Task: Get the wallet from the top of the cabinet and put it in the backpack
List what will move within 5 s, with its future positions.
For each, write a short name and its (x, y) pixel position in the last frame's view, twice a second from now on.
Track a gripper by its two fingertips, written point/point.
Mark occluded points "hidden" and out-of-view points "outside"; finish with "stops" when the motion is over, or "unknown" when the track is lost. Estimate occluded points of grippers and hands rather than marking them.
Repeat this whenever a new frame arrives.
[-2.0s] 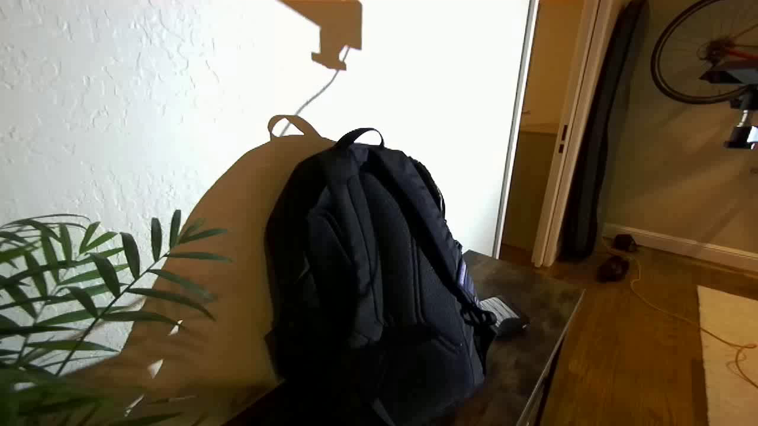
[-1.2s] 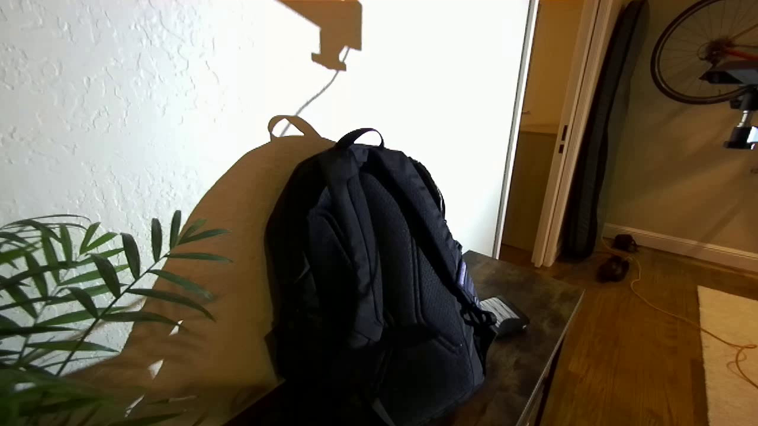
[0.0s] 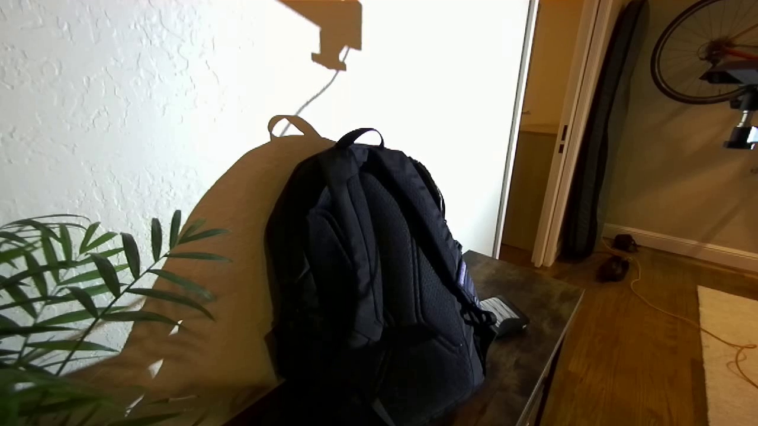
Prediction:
gripper: outside outside outside outside (624, 142)/(635, 142) (576, 173)/(571, 183) (575, 171)/(569, 181) (575, 182)/(568, 193) (563, 209)/(553, 223) (559, 227)/(551, 243) (558, 227)/(550, 243)

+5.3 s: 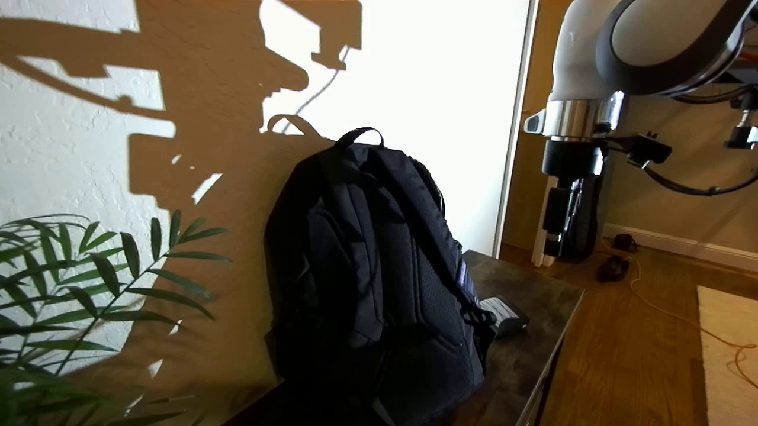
gripper: (559, 236)/(550, 253) (552, 249)/(541, 266) (544, 262)/(527, 277) (537, 268)/(520, 283) (536, 271)/(519, 286) (536, 281)/(517, 294) (530, 292)/(510, 303) (525, 301)/(505, 312) (527, 308)/(506, 319) (514, 313)/(495, 322) (508, 312)/(498, 316)

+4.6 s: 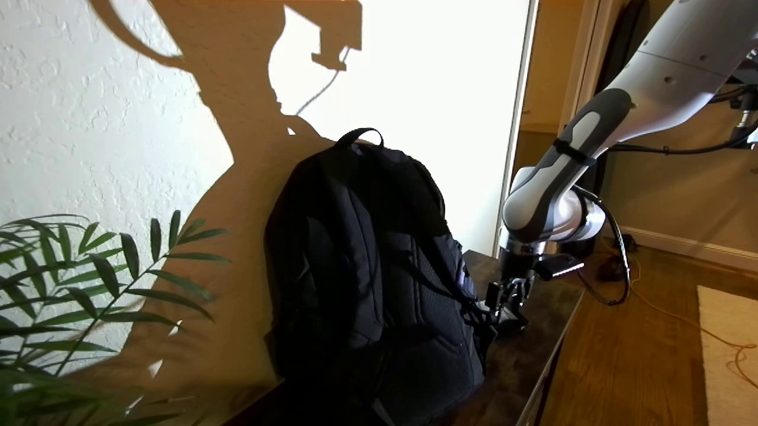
black and gray wallet: (501, 317) (498, 316) (494, 313) (489, 299) (490, 286) (502, 300) stops
gripper: (513, 314)/(495, 323) (507, 311)/(498, 314) (502, 308)/(501, 308) (493, 289)/(492, 289) (494, 274)/(493, 275) (505, 292)/(505, 293) (502, 296)/(502, 297) (506, 301)/(505, 308) (508, 291)/(503, 310) (507, 276)/(499, 299) (507, 265)/(499, 286)

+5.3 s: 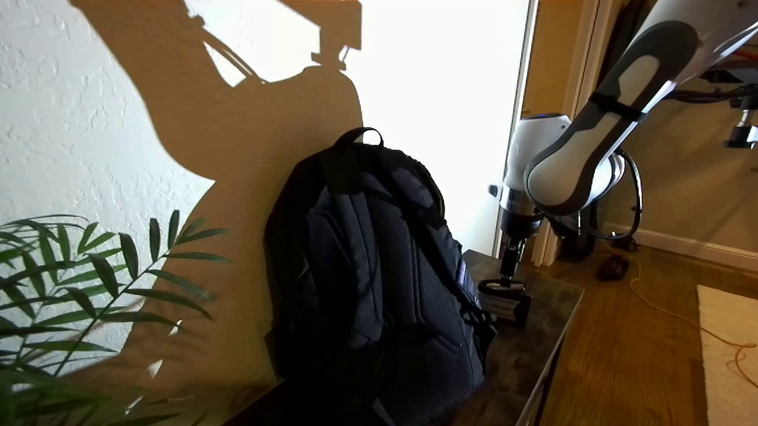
black and gray wallet: (505, 302) (505, 302) (504, 301) (502, 301) (500, 303) (500, 303) (500, 303) (500, 303) (500, 302) (499, 286) (498, 262)
gripper: (512, 264)/(505, 284) (518, 277)/(513, 297) (512, 280)/(510, 300) (510, 281)/(511, 301) (502, 282)/(503, 302) (503, 281)/(504, 301) (509, 287)/(510, 305) (511, 299)/(511, 307) (512, 301)/(512, 304) (511, 286)/(510, 289) (514, 263)/(513, 266)

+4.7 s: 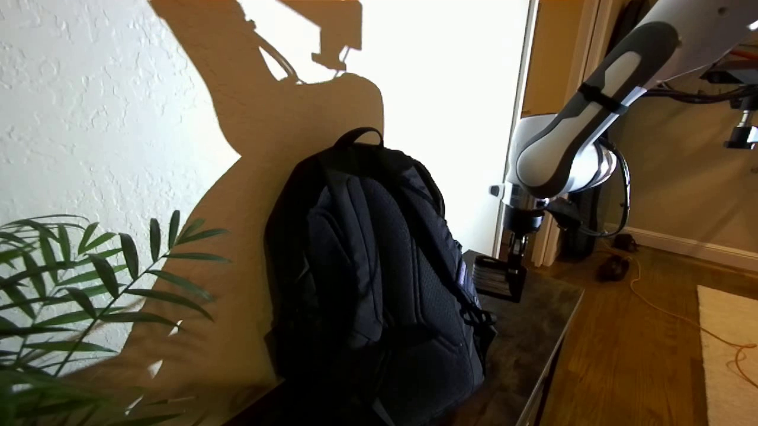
black and gray wallet: (499, 278) (498, 248) (492, 219) (485, 189) (482, 170) (484, 165) (480, 164) (469, 166) (452, 167) (446, 165) (443, 163)
gripper: (512, 277)/(512, 280) (513, 247)/(513, 250) (509, 218)/(508, 221) (499, 186)/(498, 189) (496, 165)/(495, 168) (502, 164)/(502, 167) (496, 162)/(496, 165) (485, 165)/(484, 168) (469, 165)/(469, 168) (455, 166)/(455, 169) (457, 155)/(457, 158)

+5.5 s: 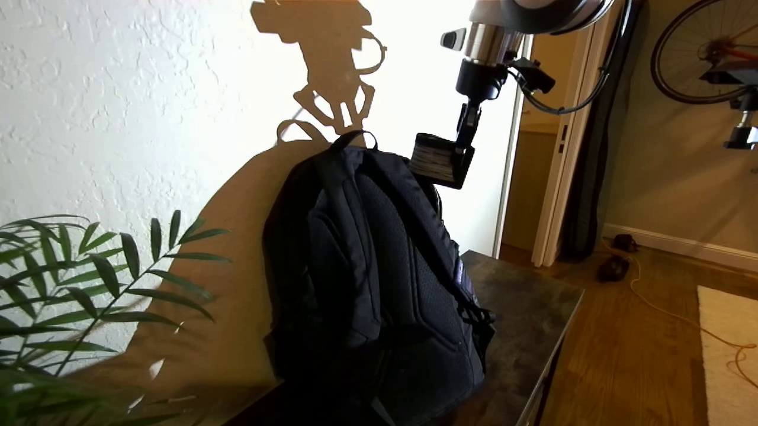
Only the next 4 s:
black and gray wallet: (441, 161) (422, 170) (406, 178) (405, 184) (404, 187) (401, 187) stops
gripper: (456, 159)/(456, 162) (434, 173)/(434, 176) (419, 177)/(418, 181) (408, 194)/(409, 197) (407, 208)/(410, 214) (405, 190)/(410, 202) (420, 169)/(420, 180) (454, 155)/(444, 163) (505, 179)/(493, 189)

